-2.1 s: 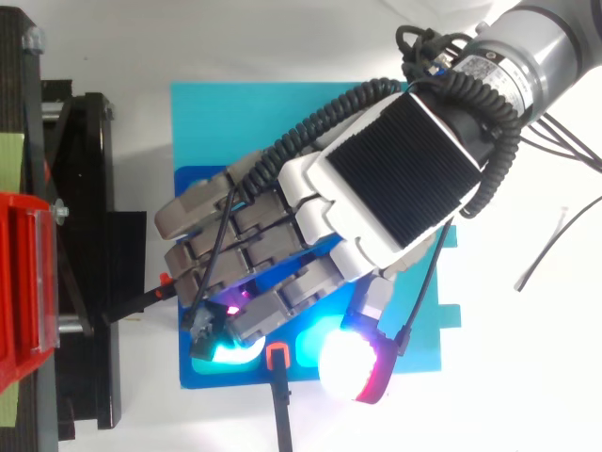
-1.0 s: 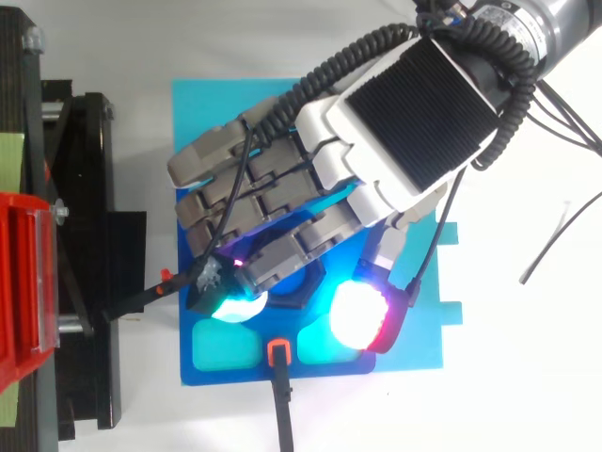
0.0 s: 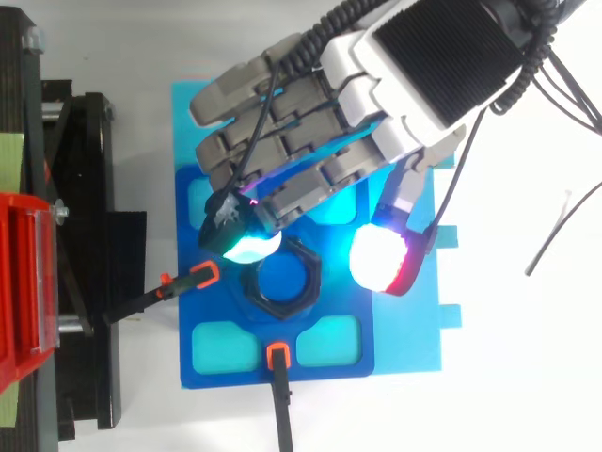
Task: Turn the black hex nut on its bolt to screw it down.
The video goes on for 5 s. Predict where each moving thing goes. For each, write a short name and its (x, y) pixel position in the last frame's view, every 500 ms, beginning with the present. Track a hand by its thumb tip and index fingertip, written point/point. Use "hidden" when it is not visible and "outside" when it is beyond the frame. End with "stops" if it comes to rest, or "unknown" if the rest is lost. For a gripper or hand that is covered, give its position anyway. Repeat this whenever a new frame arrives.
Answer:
five-fingered robot hand: (379, 261)/(245, 241) (401, 268)/(258, 258) (373, 375)/(232, 367) (355, 391)/(220, 387) (344, 357)/(217, 353) (340, 341)/(217, 336) (347, 330)/(221, 324) (358, 318)/(224, 312) (359, 308)/(224, 305) (350, 301)/(225, 302) (343, 295)/(226, 301)

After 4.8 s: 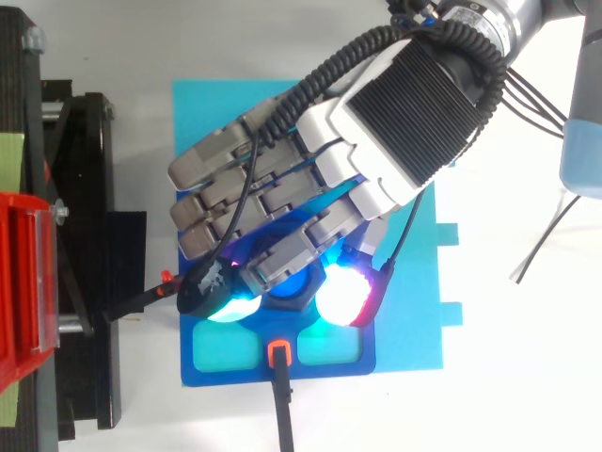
five-fingered robot hand: (343, 297)/(226, 301) (342, 292)/(226, 299) (359, 299)/(224, 311) (375, 306)/(223, 322) (449, 311)/(264, 307) (551, 290)/(356, 237) (564, 197)/(416, 173) (561, 121)/(429, 103) (558, 89)/(424, 68) stops

